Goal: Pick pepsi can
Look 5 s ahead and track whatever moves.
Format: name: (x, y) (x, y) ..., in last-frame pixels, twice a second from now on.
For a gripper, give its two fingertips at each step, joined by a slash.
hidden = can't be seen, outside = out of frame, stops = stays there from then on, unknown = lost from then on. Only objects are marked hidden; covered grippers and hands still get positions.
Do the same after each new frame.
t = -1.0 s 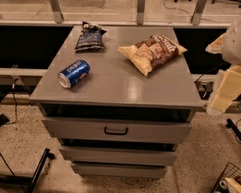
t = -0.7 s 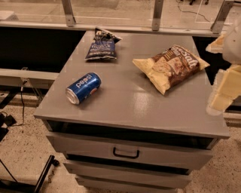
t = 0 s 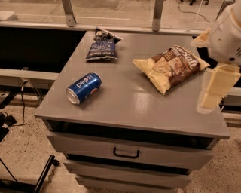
robot gripper with yellow fingers: (203, 111)/(192, 44) (164, 108)/(140, 39) (125, 107)/(92, 44) (122, 105)/(84, 44) (118, 103)/(76, 44) (111, 96)/(65, 52) (110, 98)/(69, 67) (108, 102)/(69, 73) (107, 106)/(70, 79) (100, 103)/(73, 82) (92, 95)/(74, 80)

